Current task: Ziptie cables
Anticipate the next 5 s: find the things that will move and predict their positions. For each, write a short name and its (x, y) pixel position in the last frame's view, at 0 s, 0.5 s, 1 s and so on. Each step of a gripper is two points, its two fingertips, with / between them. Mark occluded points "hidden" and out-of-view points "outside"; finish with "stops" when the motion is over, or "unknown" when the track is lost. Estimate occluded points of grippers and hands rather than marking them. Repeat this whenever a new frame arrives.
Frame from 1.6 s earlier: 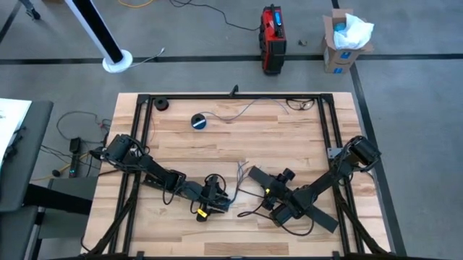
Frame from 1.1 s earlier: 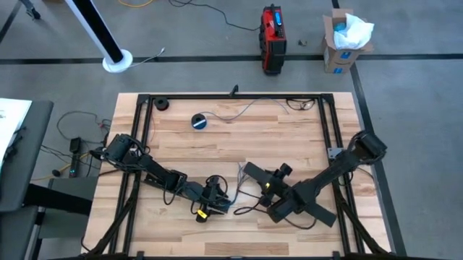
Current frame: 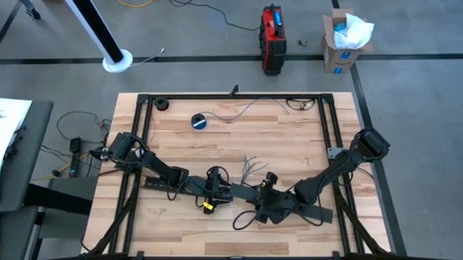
flat black duct cover: (282, 202) (275, 200) (269, 198) (267, 197) (262, 199) (264, 199) (265, 202) (266, 200) (266, 196) stops
right gripper: (259, 204)/(263, 190) (255, 203)/(258, 190) (252, 202)/(254, 189) (250, 202)/(251, 190) (247, 203)/(249, 191) (247, 202)/(249, 190) (247, 202)/(250, 191) (247, 201)/(249, 189) stops

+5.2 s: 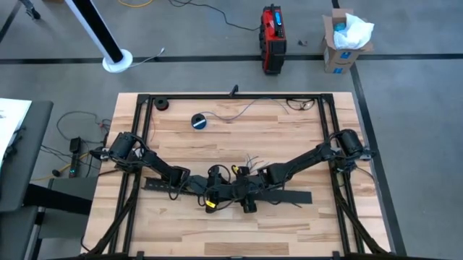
flat black duct cover: (266, 195) (266, 196) (267, 209) (268, 204) (268, 200) (268, 197) (270, 197) (274, 196) stops
right gripper: (248, 199)/(247, 188) (247, 200)/(247, 188) (247, 204)/(248, 192) (248, 203)/(248, 190) (249, 201)/(248, 189) (250, 200)/(248, 188) (252, 200)/(249, 187) (254, 200)/(248, 185) (252, 197)/(243, 181) (253, 198)/(249, 182) (254, 200)/(257, 184)

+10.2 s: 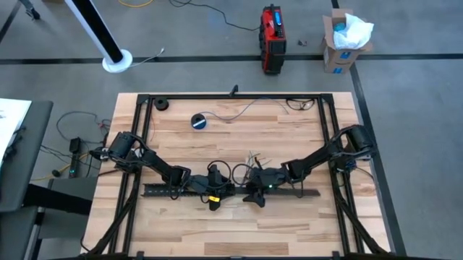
flat black duct cover: (275, 191) (276, 198) (282, 189) (284, 181) (282, 180) (277, 185) (273, 188) (272, 189) (273, 193) (273, 194) (274, 189)
right gripper: (259, 199)/(258, 181) (258, 195)/(258, 189) (262, 185)/(264, 179) (265, 179)/(267, 174) (264, 180)/(266, 175) (261, 185)/(262, 180) (259, 189)/(260, 183) (258, 190)/(259, 185) (257, 193)/(259, 188) (267, 197)/(271, 188) (274, 183)/(280, 169)

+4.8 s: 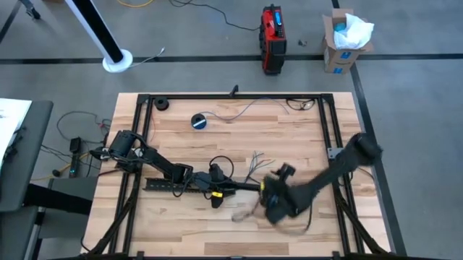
flat black duct cover: (274, 189) (274, 189) (274, 189) (275, 195) (275, 196) (274, 194) (272, 186) (277, 173) (278, 174) (276, 179) (275, 182)
right gripper: (273, 190)/(281, 177) (275, 173)/(279, 158) (281, 181)/(279, 164) (282, 196)/(279, 179) (281, 200)/(278, 184) (280, 199)/(278, 185) (277, 191)/(276, 182) (280, 176)/(281, 171) (280, 179)/(280, 173) (278, 189)/(280, 180) (271, 193)/(281, 181)

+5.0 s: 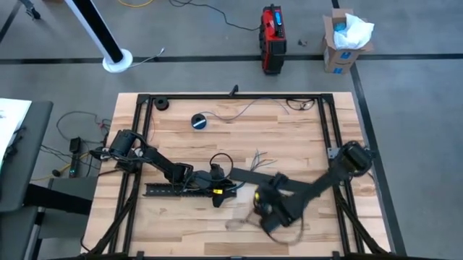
right gripper: (271, 193)/(281, 181) (280, 194)/(286, 171) (275, 191)/(279, 170) (264, 192)/(264, 171) (259, 189)/(259, 171) (258, 186)/(259, 171) (257, 183)/(258, 171) (256, 182)/(257, 170) (260, 184)/(260, 172) (262, 190)/(261, 178) (260, 192)/(260, 180)

